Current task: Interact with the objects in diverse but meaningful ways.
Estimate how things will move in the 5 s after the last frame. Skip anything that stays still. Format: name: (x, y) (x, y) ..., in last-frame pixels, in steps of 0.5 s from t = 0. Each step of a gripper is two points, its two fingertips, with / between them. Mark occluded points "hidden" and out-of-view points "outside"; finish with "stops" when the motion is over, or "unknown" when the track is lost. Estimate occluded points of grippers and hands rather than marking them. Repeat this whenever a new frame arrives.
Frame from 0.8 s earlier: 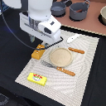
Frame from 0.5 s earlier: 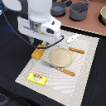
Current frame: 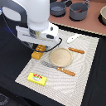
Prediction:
orange-brown toy bread loaf: (39, 51) (39, 51) (41, 48) (42, 45) (45, 40) (49, 38) (56, 45) (60, 53) (61, 58) (63, 53) (70, 39)
gripper: (41, 46)/(36, 45) (40, 49)/(35, 48) (40, 49)/(35, 49) (43, 45)/(38, 45) (47, 37)/(42, 35) (50, 34)/(47, 31) (55, 43)/(54, 38) (62, 52)/(61, 48) (62, 57)/(61, 52) (63, 53)/(62, 48) (71, 38)/(69, 34)

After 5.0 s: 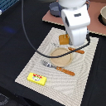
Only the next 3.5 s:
orange-brown toy bread loaf: (70, 39) (69, 40) (66, 45) (62, 49) (60, 52) (60, 54) (59, 56) (60, 56)
gripper: (71, 38)/(69, 34) (69, 40)/(68, 36) (66, 44)/(64, 40) (62, 48)/(61, 44) (59, 53)/(58, 49) (57, 56)/(56, 52) (59, 56)/(58, 52) (60, 56)/(59, 52)

